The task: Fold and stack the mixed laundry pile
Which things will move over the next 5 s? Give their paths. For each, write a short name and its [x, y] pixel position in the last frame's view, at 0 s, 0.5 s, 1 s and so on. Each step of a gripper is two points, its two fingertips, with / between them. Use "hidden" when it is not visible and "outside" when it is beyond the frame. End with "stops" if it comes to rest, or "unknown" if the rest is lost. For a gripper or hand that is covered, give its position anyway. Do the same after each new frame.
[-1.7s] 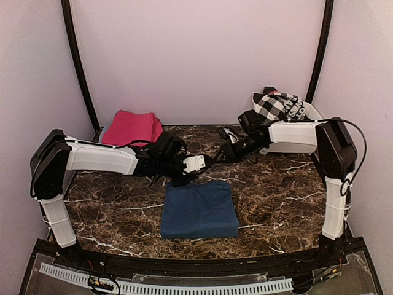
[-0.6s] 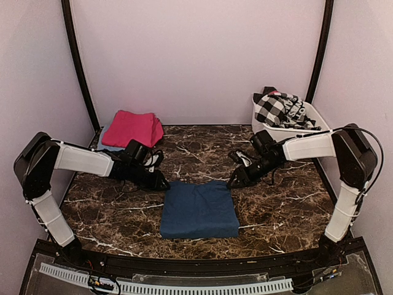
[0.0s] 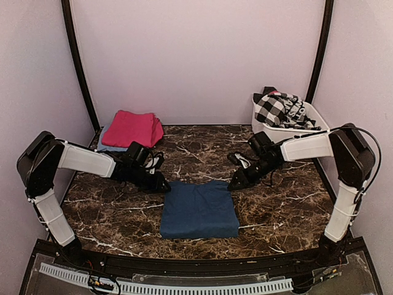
dark blue t-shirt: [199, 210] [198, 209] [197, 206] [197, 200] [197, 192] [196, 183] [195, 182] [194, 183] [198, 197] stops
robot's left gripper: [166, 190]/[170, 190] [166, 189]/[167, 189] [163, 180]/[163, 180] [162, 175]/[162, 175] [163, 172]/[163, 172] [155, 154]/[155, 154] [161, 160]/[162, 160] [160, 163]/[161, 163] [163, 179]/[164, 179] [145, 159]/[162, 156] [178, 198]/[190, 196]
robot's right gripper: [228, 189]/[232, 189] [230, 189]/[230, 188] [231, 184]/[231, 183] [229, 177]/[230, 177] [230, 174]/[230, 174] [234, 157]/[234, 157] [225, 160]/[225, 160] [223, 164]/[224, 164] [230, 178]/[230, 177] [226, 154]/[240, 153] [209, 193]/[218, 199]

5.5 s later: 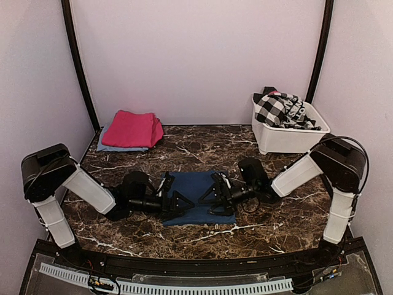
robot's left gripper: [183, 213]/[193, 205] [173, 190]/[184, 183] [178, 178]/[190, 171] [154, 167]/[169, 160] [184, 178]/[200, 194] [223, 211]/[226, 222] [230, 218]/[230, 219] [232, 209]/[232, 209] [234, 208]/[234, 208] [233, 210]/[233, 211] [229, 212]/[230, 215]
robot's right gripper: [200, 201]/[209, 212] [209, 181]/[216, 191] [202, 164]/[209, 175] [218, 160]/[225, 169] [239, 179]/[248, 187] [244, 194]/[252, 203] [244, 199]/[252, 208] [237, 199]/[245, 211] [223, 193]/[229, 207] [217, 193]/[220, 202] [216, 198]/[216, 199]

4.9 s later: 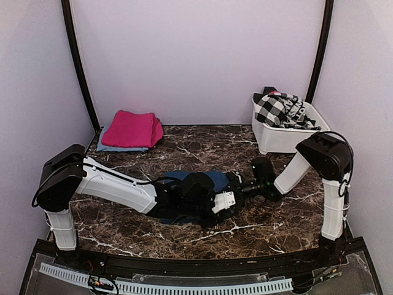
dark blue t-shirt: [197, 197] [226, 189] [293, 167] [293, 173] [246, 190] [224, 197] [219, 198] [219, 198] [219, 198] [217, 199] [212, 202]
robot's left gripper: [230, 214]/[230, 214] [215, 194]/[224, 220] [196, 189]/[208, 212] [177, 178]/[191, 201] [142, 157]/[161, 166] [121, 155]/[138, 151] [168, 165]/[187, 170] [211, 174]/[223, 193] [214, 179]/[222, 197] [184, 179]/[190, 186] [165, 183]/[173, 189]
robot's right gripper: [215, 197]/[216, 199] [239, 185]/[240, 185] [299, 156]/[300, 157] [294, 154]/[296, 154] [213, 204]/[214, 203] [172, 205]/[186, 197] [233, 166]/[244, 168] [242, 190]/[252, 191] [242, 195]/[251, 195] [243, 198]/[251, 198] [234, 216]/[242, 216]

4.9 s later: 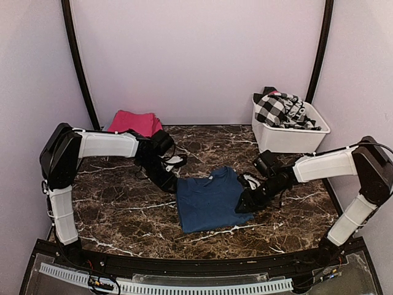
robot's left gripper: [167, 186]/[175, 191] [169, 170]/[179, 171] [180, 178]/[187, 179] [184, 179]/[185, 179] [177, 179]/[177, 179] [162, 182]/[170, 182] [151, 203]/[157, 200] [149, 201]/[155, 197] [152, 200]/[157, 197] [168, 209]/[170, 209] [170, 214]/[173, 212]
robot's right gripper: [236, 212]/[243, 212] [240, 193]/[248, 193] [242, 186]/[248, 186] [235, 179]/[242, 180] [240, 179]/[240, 179] [228, 167]/[234, 167] [178, 204]/[187, 201] [168, 217]/[177, 213] [177, 219]/[178, 219] stops

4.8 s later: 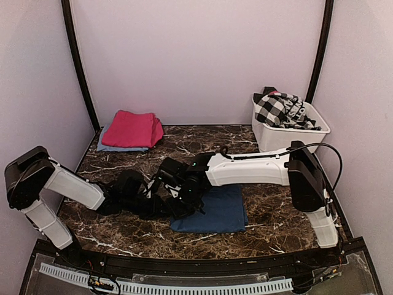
robot's left gripper: [171, 213]/[173, 212] [171, 215]/[174, 214] [175, 216]/[175, 216] [173, 216]/[173, 216] [174, 214]/[175, 214] [174, 215]/[174, 215] [174, 214]/[174, 214] [173, 205]/[174, 205] [168, 209]/[168, 208] [164, 212]/[167, 211] [157, 198]/[165, 197]
robot's right gripper: [178, 218]/[179, 217] [179, 219]/[180, 218] [180, 219]/[180, 219] [197, 210]/[206, 208] [238, 218]/[245, 219] [236, 219]/[243, 219] [236, 220]/[240, 220] [241, 217]/[241, 217] [242, 216]/[242, 216] [238, 216]/[240, 216] [239, 209]/[246, 209]

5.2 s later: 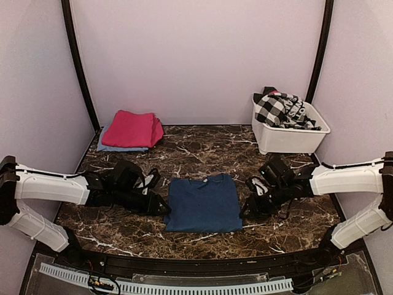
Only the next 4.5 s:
robot's left gripper: [162, 211]/[170, 211] [163, 221]/[166, 221] [156, 198]/[170, 198] [178, 220]/[190, 220] [163, 180]/[172, 178] [168, 168]/[176, 167] [175, 181]/[181, 180] [176, 171]/[176, 171] [171, 171]/[173, 171] [145, 146]/[164, 142]
robot's right gripper: [240, 216]/[247, 217] [240, 223]/[241, 223] [230, 200]/[241, 200] [213, 220]/[220, 223] [224, 177]/[230, 180] [228, 173]/[235, 174] [225, 177]/[231, 177] [231, 173]/[232, 173] [228, 170]/[230, 170] [219, 149]/[229, 146]

